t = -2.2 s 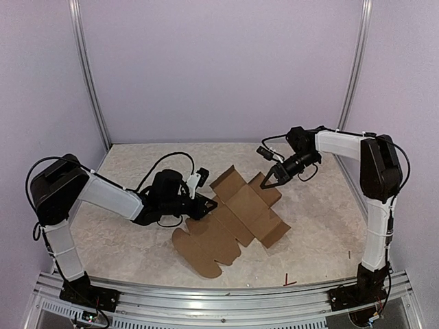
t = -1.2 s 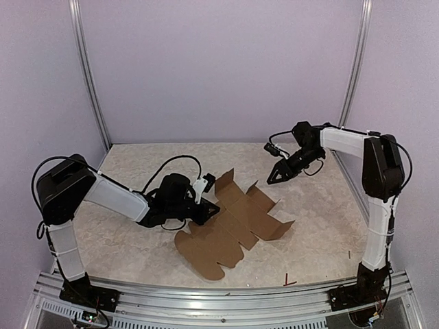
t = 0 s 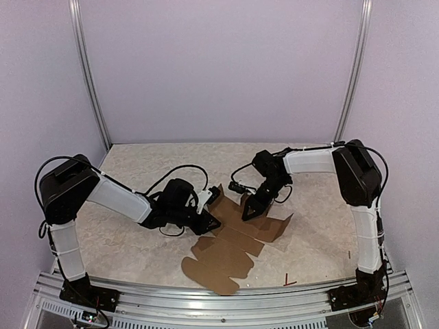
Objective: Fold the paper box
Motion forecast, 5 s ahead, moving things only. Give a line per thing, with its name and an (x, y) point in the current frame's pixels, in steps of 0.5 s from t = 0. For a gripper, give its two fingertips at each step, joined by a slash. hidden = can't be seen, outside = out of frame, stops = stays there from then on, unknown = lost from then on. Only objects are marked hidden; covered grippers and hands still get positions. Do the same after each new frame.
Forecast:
brown cardboard box blank: (235, 239) (236, 244) (237, 244) (237, 244) (237, 245) (237, 245) (238, 244) (237, 243) (230, 237) (226, 233) (230, 232)
robot's left gripper: (216, 222)/(220, 225) (220, 225)/(226, 233) (197, 214)/(201, 217) (200, 229)/(202, 231) (208, 232)/(209, 234) (210, 222)/(218, 229) (202, 228)/(213, 232) (190, 231)/(202, 235) (189, 222)/(202, 222) (199, 221)/(211, 220) (207, 221)/(218, 220)
robot's right gripper: (244, 220)/(245, 219) (243, 220)/(244, 219) (242, 220)/(243, 219) (242, 220)/(243, 219) (242, 221)/(243, 219) (242, 220)/(243, 219) (246, 213)/(248, 208) (242, 233)/(241, 221) (229, 225)/(231, 215) stops

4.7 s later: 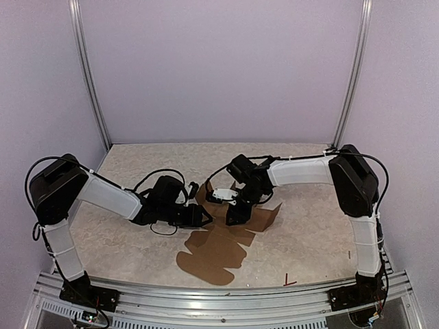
brown cardboard box blank: (226, 233) (233, 230) (239, 231) (244, 236) (250, 239) (252, 242) (251, 240) (239, 234) (235, 232) (240, 230) (246, 226)
robot's left gripper: (201, 221)/(212, 219) (213, 222)/(223, 223) (220, 219)/(230, 220) (221, 222)/(230, 224) (225, 227)/(233, 230) (224, 228)/(232, 231) (223, 228)/(232, 231) (210, 223)/(220, 226) (204, 231)/(214, 234) (215, 226)/(224, 229) (225, 231)/(233, 234)
robot's right gripper: (228, 225)/(230, 215) (228, 223)/(231, 214) (231, 221)/(234, 214) (236, 223)/(240, 215) (247, 225)/(250, 216) (250, 220)/(251, 210) (255, 226)/(256, 217) (239, 217)/(243, 210) (236, 214)/(240, 207) (232, 214)/(236, 209) (231, 213)/(235, 208)

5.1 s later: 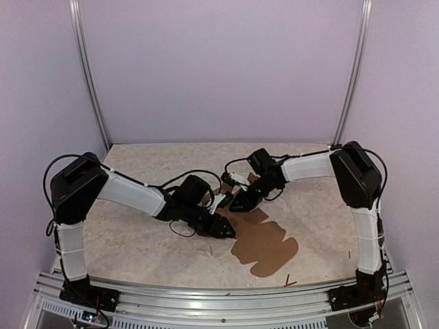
brown cardboard box blank: (248, 225) (247, 233) (246, 239) (246, 239) (246, 239) (243, 237) (232, 239) (221, 242) stops
robot's left gripper: (226, 231)/(234, 234) (224, 231)/(232, 236) (210, 216)/(218, 221) (203, 209)/(216, 213) (182, 222)/(198, 219) (195, 209)/(196, 209) (218, 186)/(219, 186) (209, 187)/(214, 193) (186, 203)/(196, 207) (196, 218)/(205, 218) (201, 221)/(208, 221)
robot's right gripper: (231, 213)/(234, 208) (232, 215)/(235, 209) (241, 223)/(244, 216) (247, 199)/(251, 190) (260, 188)/(266, 180) (265, 189)/(270, 179) (261, 205)/(261, 194) (246, 219)/(245, 212) (243, 232)/(240, 220) stops

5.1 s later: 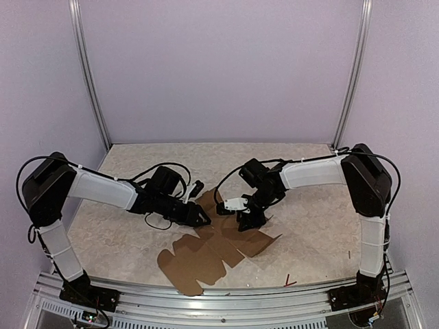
brown cardboard box blank: (218, 242) (217, 242) (218, 243) (218, 245) (220, 246) (224, 250) (232, 255) (236, 256) (237, 256) stops
robot's left gripper: (202, 222)/(210, 222) (197, 228)/(207, 229) (205, 231)/(212, 234) (205, 233)/(211, 237) (203, 235)/(209, 239) (209, 237)/(213, 239) (215, 247)/(220, 252) (219, 248)/(224, 256) (216, 246)/(222, 256) (210, 251)/(212, 259) (213, 248)/(214, 252)

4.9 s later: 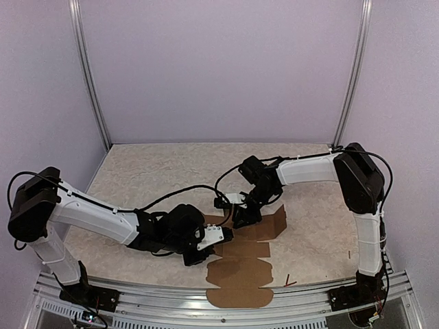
brown cardboard box blank: (239, 256) (247, 254) (254, 260) (261, 263) (262, 264) (254, 262) (244, 260) (234, 258) (232, 258) (234, 258) (233, 253)
robot's left gripper: (212, 247)/(213, 252) (220, 246)/(222, 254) (205, 248)/(208, 256) (207, 251)/(210, 257) (212, 253)/(214, 259) (215, 255)/(218, 261) (214, 253)/(216, 259) (216, 248)/(219, 254) (220, 254)/(223, 263) (228, 251)/(231, 261) (227, 247)/(230, 255)
robot's right gripper: (237, 232)/(236, 225) (237, 231)/(236, 224) (242, 231)/(241, 223) (261, 240)/(258, 227) (272, 241)/(269, 226) (259, 248)/(257, 234) (248, 245)/(246, 232) (245, 245)/(244, 232) (245, 246)/(243, 233) (247, 242)/(245, 229) (261, 228)/(260, 216)

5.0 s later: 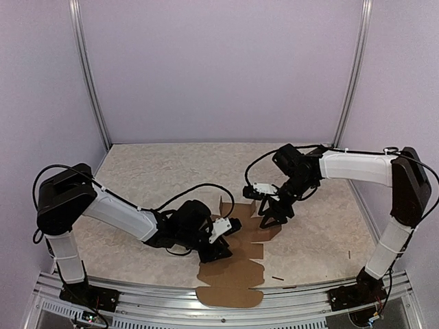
brown cardboard box blank: (233, 253) (234, 245) (233, 226) (233, 219) (235, 217) (237, 215) (229, 214) (225, 214) (223, 215) (221, 216) (221, 218)
robot's left gripper: (227, 247)/(230, 255) (228, 239)/(232, 243) (227, 222)/(228, 223) (225, 216)/(226, 216) (228, 214)/(228, 214) (230, 211)/(231, 210) (230, 209)/(230, 209) (229, 208)/(229, 208) (228, 208)/(229, 208) (229, 183)/(233, 183) (204, 181)/(210, 182)
robot's right gripper: (261, 227)/(260, 215) (269, 240)/(269, 230) (263, 220)/(268, 210) (258, 213)/(265, 207) (252, 208)/(261, 204) (255, 211)/(266, 207) (248, 212)/(260, 209) (233, 212)/(243, 210) (255, 184)/(267, 176) (262, 199)/(275, 192) (262, 205)/(279, 198)

